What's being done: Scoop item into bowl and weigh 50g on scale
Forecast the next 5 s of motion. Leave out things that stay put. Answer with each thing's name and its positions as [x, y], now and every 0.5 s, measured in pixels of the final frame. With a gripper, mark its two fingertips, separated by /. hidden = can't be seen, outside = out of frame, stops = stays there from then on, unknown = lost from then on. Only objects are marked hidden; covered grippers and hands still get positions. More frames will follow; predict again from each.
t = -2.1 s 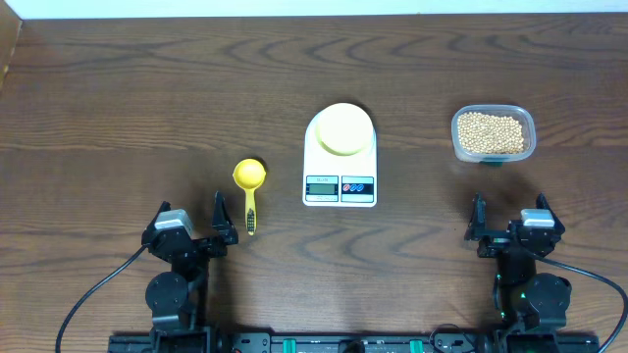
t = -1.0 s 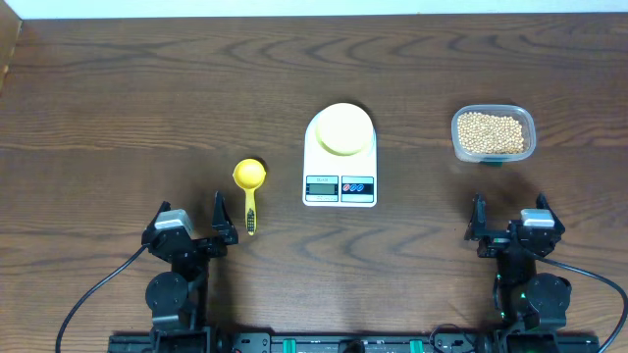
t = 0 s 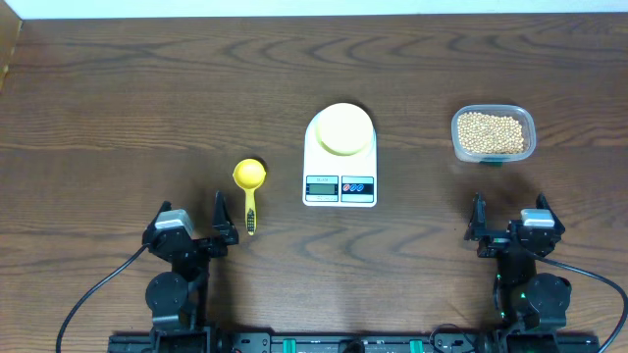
robot's left gripper: [170, 202]/[220, 196] [230, 200]/[259, 206] [219, 183]/[257, 199] [198, 207]/[244, 196] [208, 221]/[251, 204] [225, 217]/[263, 205] [239, 202]/[269, 195] [242, 204]/[266, 199] [247, 206]/[264, 203] [250, 205]/[261, 203] [253, 205]/[257, 204]

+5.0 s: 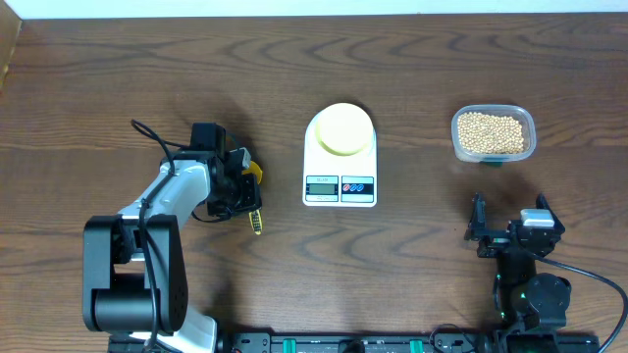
yellow measuring scoop: [249, 187] [251, 187] [248, 187] [260, 185] [261, 164] [280, 160] [307, 171] [320, 170] [327, 167] [334, 164] [345, 163]
robot's left gripper: [253, 205]/[257, 204] [260, 204]/[263, 204] [258, 203]/[260, 202] [270, 200]/[271, 199] [272, 179]/[273, 178] [292, 177]/[292, 177] [319, 196]/[320, 196] [325, 193]/[326, 193] [323, 190]/[324, 191] [325, 188]/[325, 188] [355, 187]/[356, 187]
robot's right gripper: [478, 195]/[535, 196] [478, 195]/[535, 196] [478, 195]/[535, 196] [478, 195]/[535, 196] [478, 195]/[535, 196] [478, 195]/[535, 196] [474, 195]/[531, 196] [445, 205]/[477, 192] [449, 205]/[486, 186] [425, 173]/[454, 157] [398, 168]/[408, 171]

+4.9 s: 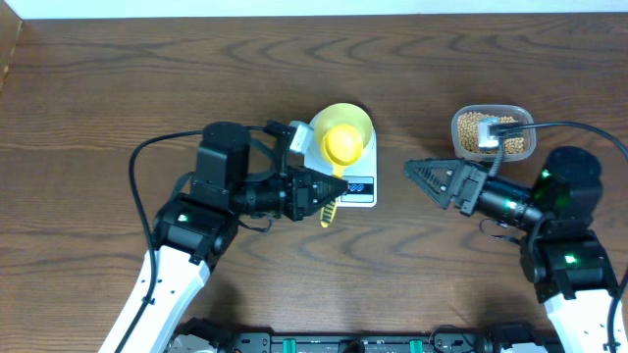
yellow measuring scoop: [339, 162] [366, 166] [375, 170] [376, 171] [379, 172] [388, 175] [380, 181] [376, 182] [370, 184] stops
robot's left gripper: [347, 186]/[348, 186] [371, 192]/[372, 192] [382, 197]/[383, 197] [382, 197]/[383, 197] [371, 187]/[391, 197] [347, 172]/[376, 177] [336, 177]/[365, 184] [340, 177]/[366, 184] [341, 173]/[359, 177] [346, 173]/[354, 175] [350, 170]/[352, 171]
robot's right gripper: [405, 166]/[417, 168] [382, 167]/[391, 173] [381, 163]/[387, 168] [384, 163]/[386, 165] [388, 161]/[388, 161] [399, 166]/[399, 166] [393, 173]/[393, 173] [387, 177]/[387, 177] [383, 179]/[383, 179] [378, 182]/[378, 182] [359, 180]/[388, 184]

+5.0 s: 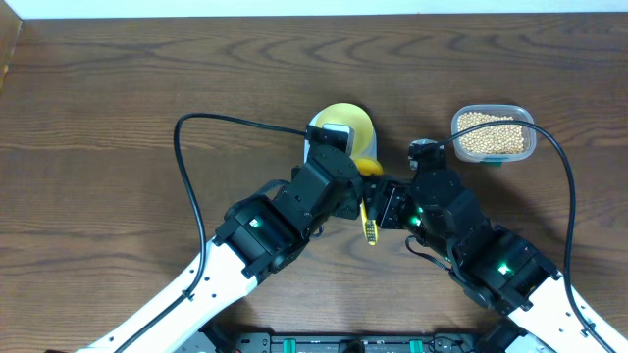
yellow measuring scoop: [367, 187] [359, 160] [367, 154] [372, 157] [375, 158] [377, 159] [393, 152] [452, 130] [495, 111] [494, 110] [490, 113]
robot's left gripper: [350, 170]/[352, 171] [341, 146]/[343, 146] [357, 151]/[357, 150] [363, 157]/[364, 156] [363, 157]/[364, 156] [362, 157]/[363, 156] [353, 168]/[373, 146] [342, 178]/[371, 170] [317, 187]/[319, 187] [328, 188]/[329, 188] [335, 196]/[336, 197]
robot's right gripper: [359, 180]/[388, 184] [383, 190]/[417, 191] [383, 188]/[411, 187] [386, 186]/[399, 185] [386, 183]/[397, 181] [390, 183]/[390, 183] [402, 173]/[402, 173] [459, 155]/[459, 155] [500, 123]/[500, 123] stops

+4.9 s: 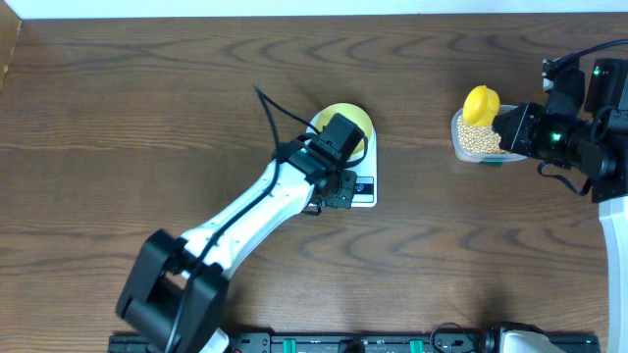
robot's left gripper: [335, 193]/[337, 194] [351, 177]/[352, 177] [348, 189]/[350, 190] [351, 189]/[352, 189] [348, 187]/[349, 188] stops

